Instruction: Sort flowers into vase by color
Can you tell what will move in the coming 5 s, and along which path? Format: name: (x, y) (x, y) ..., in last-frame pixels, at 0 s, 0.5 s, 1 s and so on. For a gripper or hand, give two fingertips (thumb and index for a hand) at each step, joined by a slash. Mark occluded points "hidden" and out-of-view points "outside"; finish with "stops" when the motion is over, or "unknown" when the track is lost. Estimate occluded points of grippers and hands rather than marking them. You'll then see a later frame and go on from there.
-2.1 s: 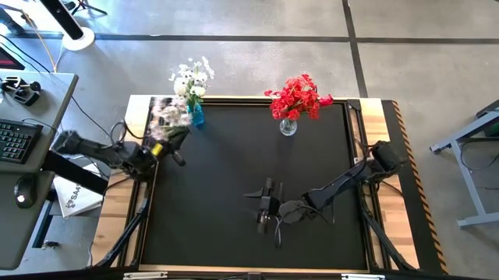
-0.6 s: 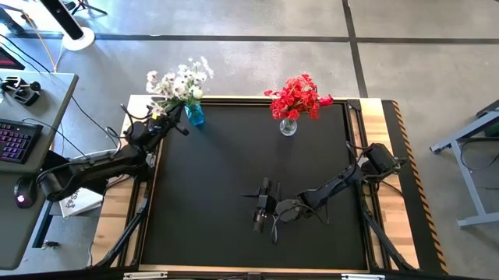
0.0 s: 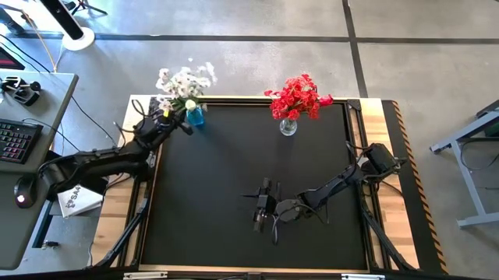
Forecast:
pale pinkish-white flower bunch: (176, 93) (185, 96) (188, 98) (190, 96) (189, 90) (187, 89) (186, 93) stops
left gripper: (184, 107)/(186, 109) (190, 107)/(192, 109) (192, 107)/(194, 109) (194, 104)/(195, 106) (194, 99)/(196, 101) (188, 98)/(191, 105) (178, 100)/(181, 115) (172, 108)/(176, 126) (184, 138)/(185, 148) (193, 160)/(192, 163) (195, 161)/(195, 163)
right gripper: (240, 195)/(239, 208) (240, 195)/(239, 208) (240, 195)/(238, 208) (239, 194)/(237, 206) (239, 194)/(237, 206) (243, 193)/(240, 205) (249, 191)/(246, 204) (255, 189)/(252, 201) (262, 187)/(261, 197) (277, 173)/(278, 181) (305, 154)/(307, 162)

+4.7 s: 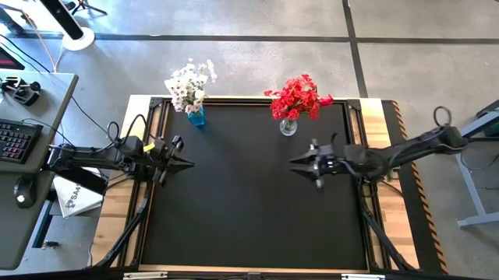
right gripper: (288, 161)/(289, 169) (317, 150)/(319, 158) (316, 148)/(317, 155) (315, 146)/(315, 153) (314, 149)/(315, 156) (314, 154)/(315, 158) (314, 158)/(314, 160) stops

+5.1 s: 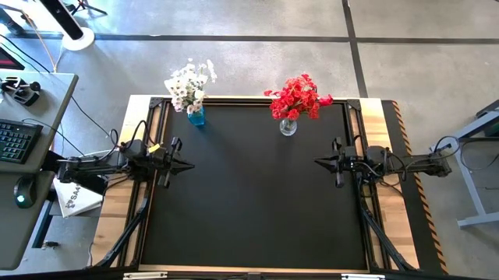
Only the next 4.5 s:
human hand: outside outside outside outside outside outside outside (0, 189)/(5, 182) (12, 184)/(26, 180) (12, 184)/(26, 180)

